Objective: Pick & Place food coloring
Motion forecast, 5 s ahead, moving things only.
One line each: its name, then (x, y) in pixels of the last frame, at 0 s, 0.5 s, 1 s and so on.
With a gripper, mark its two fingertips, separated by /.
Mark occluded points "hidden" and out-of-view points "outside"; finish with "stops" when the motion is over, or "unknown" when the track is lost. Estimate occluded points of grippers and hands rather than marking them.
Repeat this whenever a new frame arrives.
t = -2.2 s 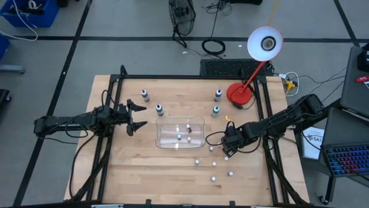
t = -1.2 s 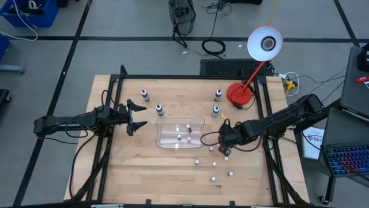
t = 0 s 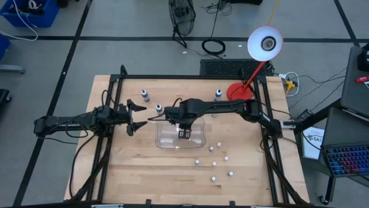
robot's right gripper: (184, 124)/(184, 123) (186, 129)/(186, 127) (188, 131)/(188, 129) (187, 131)/(187, 126) (205, 136)/(207, 132) (216, 145)/(218, 140) (220, 141)/(222, 137) (220, 143)/(222, 138) (218, 145)/(220, 140) stops

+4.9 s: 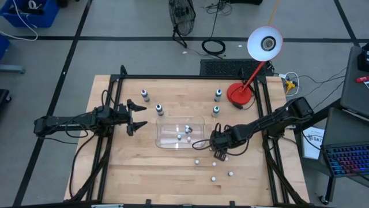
robot's right gripper: (217, 147)/(219, 142) (217, 145)/(219, 141) (217, 144)/(218, 143) (214, 134)/(214, 132) (191, 129)/(192, 126) (185, 131)/(185, 129) (194, 132)/(194, 130) (191, 133)/(191, 131) (190, 134)/(190, 132) (189, 135)/(190, 130) (189, 133)/(190, 128)

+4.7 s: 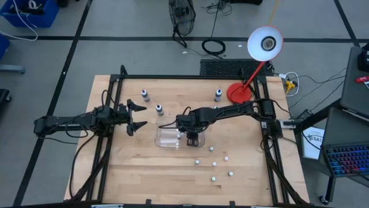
small white-capped food coloring bottle: (231, 173) (231, 173) (231, 173) hidden hidden hidden hidden (200, 144) (185, 122) hidden hidden
robot's right gripper: (189, 136)/(190, 131) (196, 138)/(197, 134) (226, 166)/(229, 162) (231, 173)/(235, 169) (230, 175)/(233, 171) (228, 176)/(231, 172) (229, 174)/(230, 172) (204, 152)/(204, 150) (183, 122)/(183, 120) (196, 125)/(197, 123) (194, 127)/(194, 126)

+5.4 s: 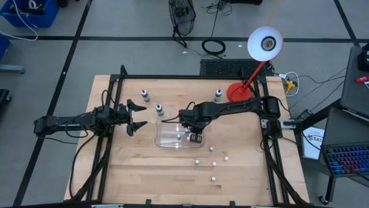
clear plastic container: (180, 132) (180, 132) (180, 132) (182, 132) (186, 133) (190, 133) stops
small white-capped food coloring bottle: (187, 131) (187, 131) (187, 131) (188, 131) hidden hidden (196, 132) stops
small white-capped food coloring bottle: (190, 135) (191, 135) hidden (192, 135) hidden hidden (199, 136) stops
small white-capped food coloring bottle: hidden hidden hidden (195, 133) hidden hidden (205, 135) stops
small white-capped food coloring bottle: (179, 136) (179, 137) (179, 137) (180, 137) hidden hidden (187, 137) stops
small white-capped food coloring bottle: (189, 139) (189, 139) (189, 139) (190, 139) hidden hidden (198, 140) stops
robot's right gripper: (194, 130)/(194, 128) (195, 132)/(195, 131) (195, 134)/(195, 130) (199, 133)/(200, 129) (209, 140)/(210, 137) (208, 144)/(210, 140) (224, 159)/(226, 155) stops

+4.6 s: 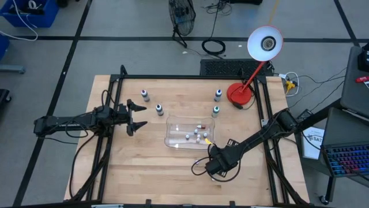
robot's right gripper: (225, 160)/(228, 153) (225, 159)/(228, 154) (223, 159)/(224, 157) (222, 155)/(222, 153) (202, 140)/(202, 138) (181, 122)/(181, 120) (191, 132)/(191, 130) (196, 141)/(196, 139) (192, 141)/(192, 140) stops

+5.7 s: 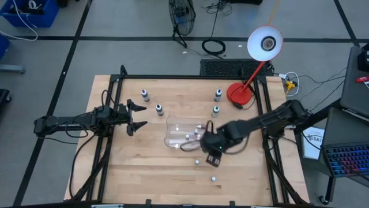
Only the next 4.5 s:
small white-capped food coloring bottle: hidden hidden hidden (212, 149) (212, 149) (212, 149) (216, 154) (203, 136) (195, 125) hidden
robot's right gripper: (211, 154)/(214, 148) (216, 154)/(218, 148) (214, 152)/(216, 147) (210, 149)/(212, 144) (210, 150)/(212, 145) (210, 150)/(211, 146) (214, 156)/(214, 154) (206, 140)/(206, 139) (182, 122)/(182, 120) (179, 126)/(179, 124)

